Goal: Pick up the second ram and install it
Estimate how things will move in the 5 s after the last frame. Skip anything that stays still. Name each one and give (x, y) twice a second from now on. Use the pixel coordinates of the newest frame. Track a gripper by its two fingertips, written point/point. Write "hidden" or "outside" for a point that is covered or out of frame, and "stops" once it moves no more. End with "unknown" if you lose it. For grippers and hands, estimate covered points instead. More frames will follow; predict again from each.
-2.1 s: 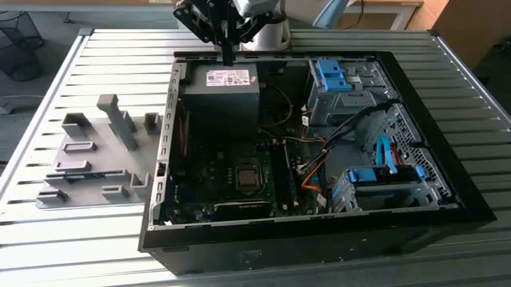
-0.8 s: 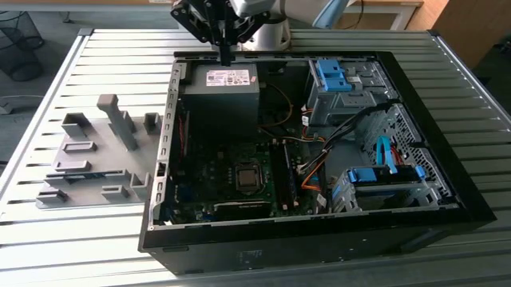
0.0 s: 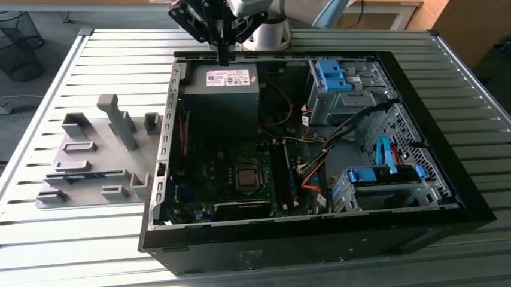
gripper: (224, 66)/(224, 66) (223, 66)/(223, 66) (222, 66)/(222, 66) (221, 66)/(221, 66) (220, 66)/(220, 66) (218, 66)/(218, 66) (217, 66)/(217, 66) (215, 66)/(215, 66) (214, 66)/(214, 66) stops

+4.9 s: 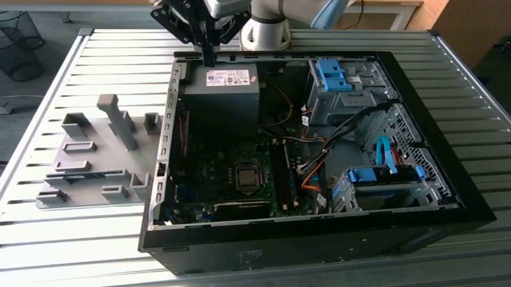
gripper: (210, 66)/(210, 66) (208, 67)/(208, 67) (206, 67)/(206, 67) (205, 67)/(204, 67) (202, 67)/(202, 67) (200, 67)/(200, 67) (197, 67)/(197, 67) (195, 67)/(194, 67) (192, 67)/(192, 67) (190, 67)/(189, 67) (188, 67)/(188, 67)

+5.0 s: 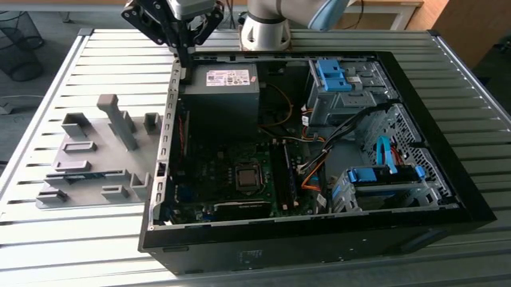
gripper: (188, 67)/(188, 67) (186, 68)/(186, 68) (185, 68)/(184, 68) (183, 68)/(183, 68) (181, 68)/(181, 68) (180, 69)/(179, 69) (178, 69)/(178, 69) (176, 70)/(176, 70) stops

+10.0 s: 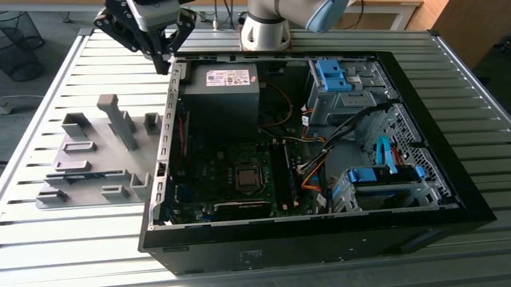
gripper: (165, 74)/(164, 74) (164, 74)/(164, 74) (160, 74)/(160, 74) (154, 74)/(154, 74) (148, 74)/(147, 74) (142, 74)/(141, 74) (139, 74)/(139, 74) (138, 74)/(138, 74) (137, 74)/(137, 74) stops

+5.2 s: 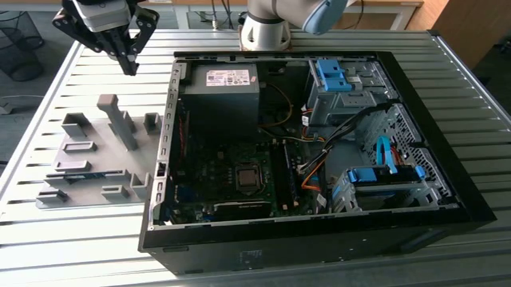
gripper: (133, 74)/(133, 74) (131, 74)/(131, 74) (129, 74)/(129, 74) (128, 74)/(128, 74) (126, 74)/(126, 74) (125, 74)/(124, 74) (122, 74)/(122, 74) (118, 74)/(118, 74) (112, 75)/(112, 75) (105, 78)/(105, 78) (99, 81)/(99, 81)

